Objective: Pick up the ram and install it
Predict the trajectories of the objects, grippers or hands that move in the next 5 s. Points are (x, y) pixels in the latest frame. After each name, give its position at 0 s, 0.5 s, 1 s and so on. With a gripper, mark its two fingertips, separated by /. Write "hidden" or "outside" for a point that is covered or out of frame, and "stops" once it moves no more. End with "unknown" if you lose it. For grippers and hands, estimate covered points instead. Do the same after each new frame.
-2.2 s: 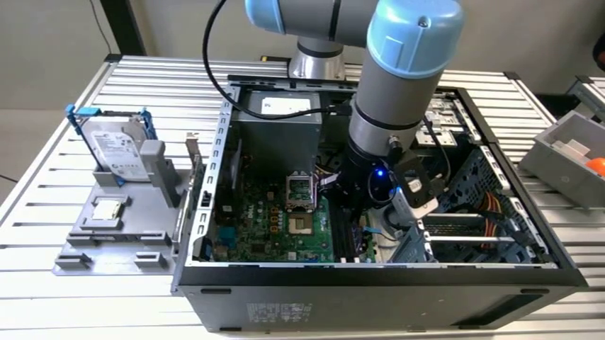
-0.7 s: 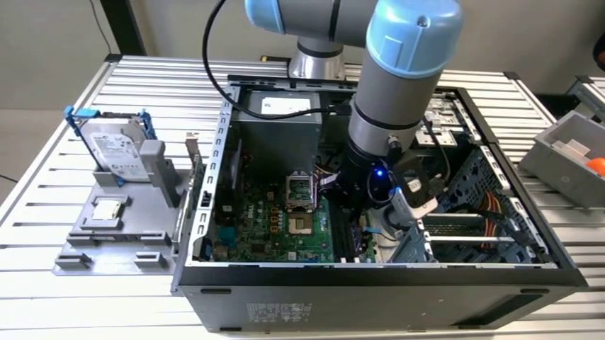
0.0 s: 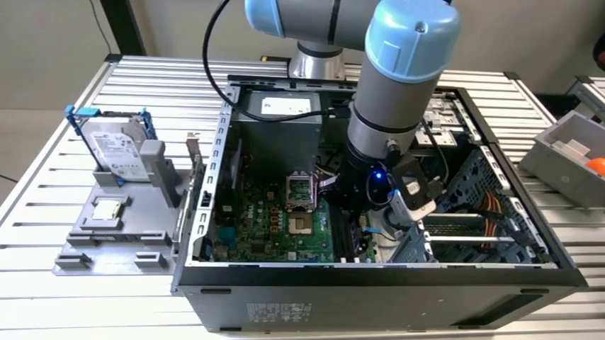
gripper: (352, 219)/(352, 219) (352, 219)/(352, 219) (352, 219)/(352, 219) (379, 215)/(327, 215) (380, 213)/(328, 213) (382, 207)/(329, 207) (384, 205)/(330, 205) (355, 209)/(355, 209) stops

